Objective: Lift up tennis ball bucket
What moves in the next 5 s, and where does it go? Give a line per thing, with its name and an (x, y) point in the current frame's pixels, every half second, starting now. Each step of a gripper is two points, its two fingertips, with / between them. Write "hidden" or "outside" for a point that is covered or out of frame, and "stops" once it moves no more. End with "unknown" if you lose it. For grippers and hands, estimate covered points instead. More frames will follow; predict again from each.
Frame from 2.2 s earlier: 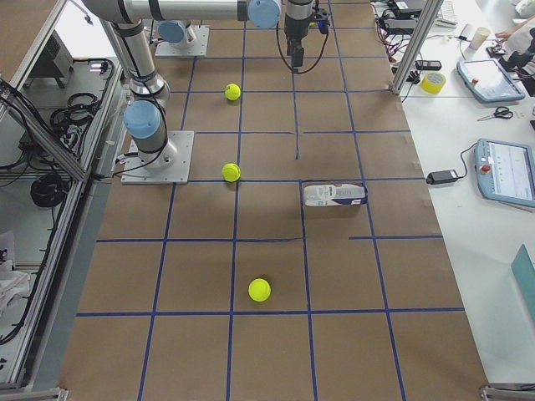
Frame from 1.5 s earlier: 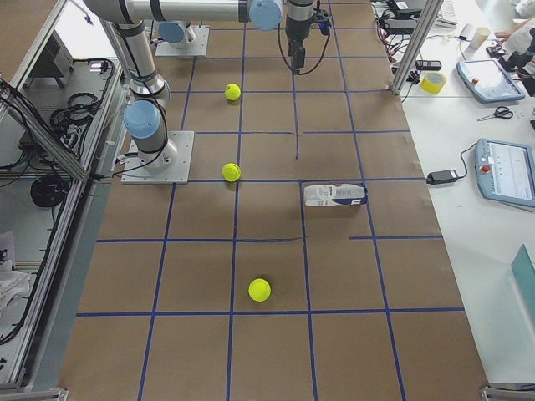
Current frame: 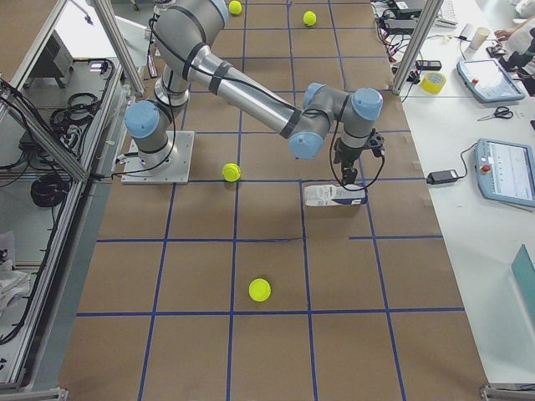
white and blue tennis ball can: (335, 195) (335, 195) (335, 195) (336, 192) (337, 187) (339, 182) (338, 154) (332, 111) (320, 80) (306, 72) (298, 70)
robot's right gripper: (337, 169)/(344, 190) (337, 183)/(343, 203) (335, 184)/(340, 205) (332, 187)/(337, 208) (332, 188)/(336, 207) (333, 186)/(337, 200) (335, 148)/(345, 159) (326, 107)/(339, 112) (311, 82)/(325, 82) (297, 74)/(309, 71) (289, 72)/(301, 69)

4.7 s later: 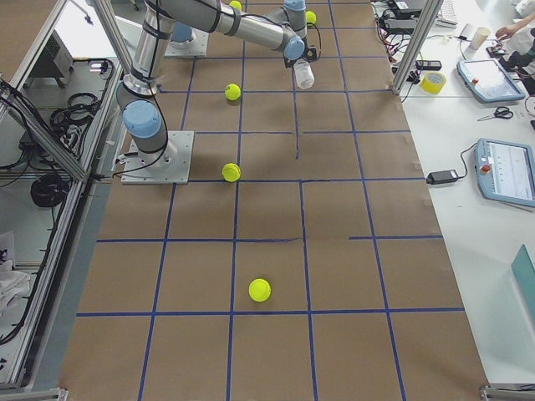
white and blue tennis ball can: (301, 69) (297, 71) (293, 73) (293, 72) (293, 72) (287, 72) (277, 73) stops
robot's left gripper: outside outside outside outside outside outside (289, 12)/(292, 14) (285, 27)/(289, 26) (279, 36)/(283, 34) (271, 44)/(276, 41) (271, 48)/(276, 46)
robot's right gripper: (293, 72)/(306, 69) (288, 73)/(300, 70) (283, 75)/(301, 71) (285, 70)/(303, 66) (294, 65)/(313, 63) (301, 65)/(322, 68) (305, 62)/(321, 73) (294, 54)/(302, 68) (282, 56)/(287, 70) stops

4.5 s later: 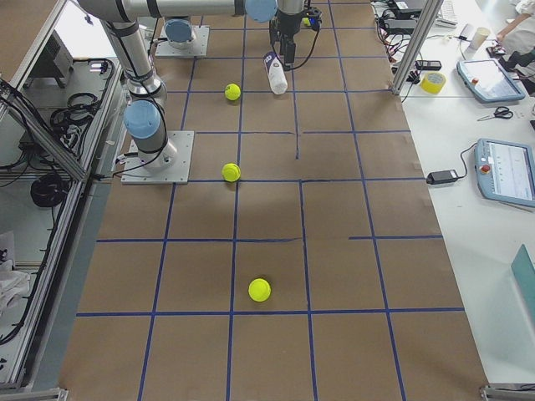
white and blue tennis ball can: (275, 74) (275, 74) (276, 74) (276, 74) (277, 74) (278, 73) (291, 61) (304, 49) (311, 46) (318, 45) (323, 44)
robot's left gripper: (271, 44)/(276, 42) (271, 49)/(276, 46) (272, 53)/(277, 51) (269, 55)/(275, 53) (270, 60)/(275, 57) (273, 61)/(275, 60) (289, 49)/(289, 49) (307, 34)/(307, 34) (319, 24)/(319, 24) (324, 32)/(324, 32) (323, 40)/(323, 40)

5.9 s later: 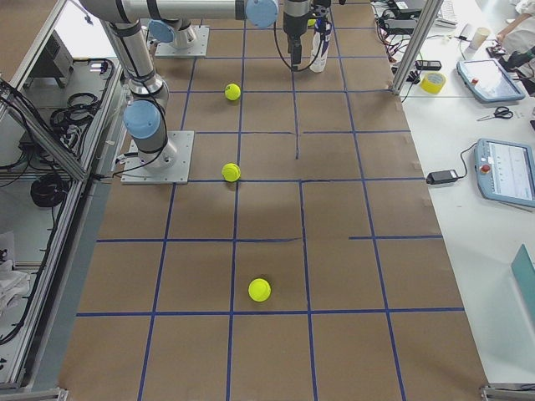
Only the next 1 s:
robot's left gripper: (321, 29)/(321, 39) (314, 6)/(315, 17) outside

